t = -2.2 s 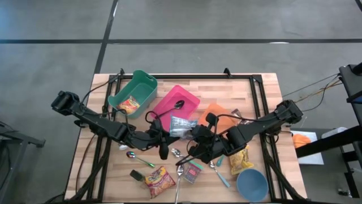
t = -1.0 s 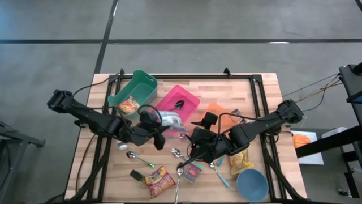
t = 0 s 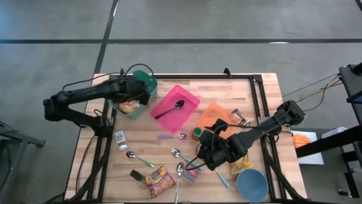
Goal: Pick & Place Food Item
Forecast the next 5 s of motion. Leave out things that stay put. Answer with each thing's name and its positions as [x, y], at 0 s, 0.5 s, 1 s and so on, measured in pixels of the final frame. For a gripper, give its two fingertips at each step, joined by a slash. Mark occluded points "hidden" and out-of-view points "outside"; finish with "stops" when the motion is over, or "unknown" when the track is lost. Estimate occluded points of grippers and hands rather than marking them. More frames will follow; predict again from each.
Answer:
silver-blue snack bag: [137, 92] [136, 95] [136, 96] [136, 98] [136, 98] stops
robot's left gripper: [134, 92]/[135, 92] [133, 93]/[133, 93] [134, 94]/[134, 95] [132, 97]/[133, 97] [132, 103]/[132, 103] [133, 105]/[133, 105] [133, 107]/[134, 107] [130, 108]/[136, 111] [127, 106]/[136, 111] [125, 104]/[134, 109] [123, 120]/[129, 129]

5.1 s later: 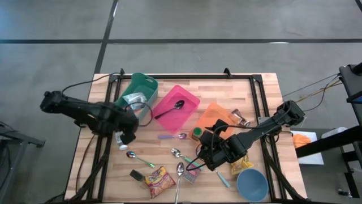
robot's left gripper: [121, 125]/[128, 134] [111, 133]/[122, 137] [119, 139]/[130, 141] [118, 140]/[129, 140] [115, 144]/[126, 145] [116, 146]/[127, 148] [119, 147]/[129, 148] [127, 148]/[127, 149] [134, 153]/[139, 157] [120, 139]/[122, 147] [119, 139]/[121, 147]

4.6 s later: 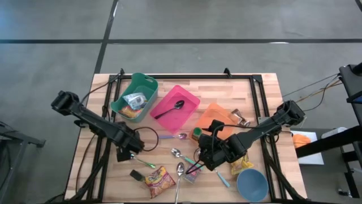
robot's left gripper: [122, 139]/[123, 148] [118, 139]/[120, 147] [119, 141]/[121, 151] [122, 137]/[123, 147] [122, 140]/[123, 152] [125, 139]/[127, 150] [125, 139]/[127, 150] [126, 139]/[128, 152] [124, 133]/[125, 146] stops

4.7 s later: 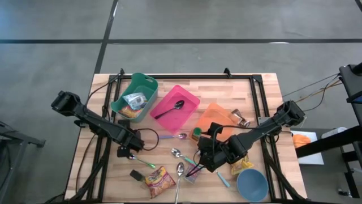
white-capped spice bottle: hidden hidden hidden hidden hidden [154, 154] [157, 156] [163, 160] [165, 158] [166, 155] [168, 153]
robot's left gripper: [125, 132]/[125, 145] [128, 135]/[129, 147] [129, 137]/[128, 145] [127, 137]/[126, 144] [135, 136]/[136, 143] [152, 146]/[151, 155] [161, 151]/[160, 159] [166, 156]/[164, 165] [167, 154]/[166, 163] [169, 151]/[168, 160] [172, 149]/[171, 158]
robot's right gripper: [198, 144]/[201, 133] [198, 144]/[201, 134] [198, 144]/[201, 134] [198, 144]/[201, 134] [193, 146]/[197, 135] [190, 147]/[194, 137] [184, 162]/[186, 149] [184, 162]/[187, 149] [178, 154]/[182, 140] [176, 152]/[179, 139] [175, 154]/[177, 142]

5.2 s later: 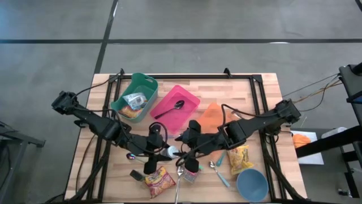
white-capped spice bottle: [169, 152] [169, 152] [170, 152] [171, 152] [171, 152] [171, 152] [171, 151] [183, 143] [201, 134] hidden hidden
robot's left gripper: [172, 148]/[172, 157] [173, 146]/[172, 155] [171, 148]/[171, 157] [171, 150]/[171, 158] [172, 151]/[171, 159] [171, 148]/[170, 163] [166, 146]/[166, 161] [154, 139]/[154, 153] [148, 137]/[148, 151] [152, 137]/[153, 151] [147, 136]/[146, 149]
robot's right gripper: [174, 155]/[175, 142] [173, 157]/[175, 144] [171, 158]/[172, 145] [169, 157]/[170, 145] [170, 157]/[170, 148] [170, 156]/[170, 147] [171, 154]/[172, 145] [179, 146]/[181, 138] [198, 135]/[202, 128] [210, 133]/[215, 127] [210, 137]/[214, 131]

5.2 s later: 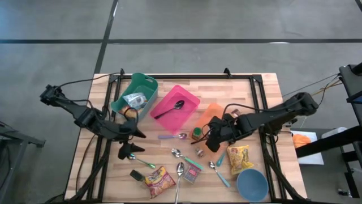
robot's right gripper: [209, 136]/[213, 130] [205, 139]/[208, 133] [204, 141]/[207, 135] [200, 143]/[202, 136] [200, 144]/[204, 135] [200, 139]/[206, 131] [213, 151]/[220, 142] [219, 168]/[225, 159] [219, 177]/[225, 168] [220, 178]/[223, 173] [221, 175]/[221, 174]

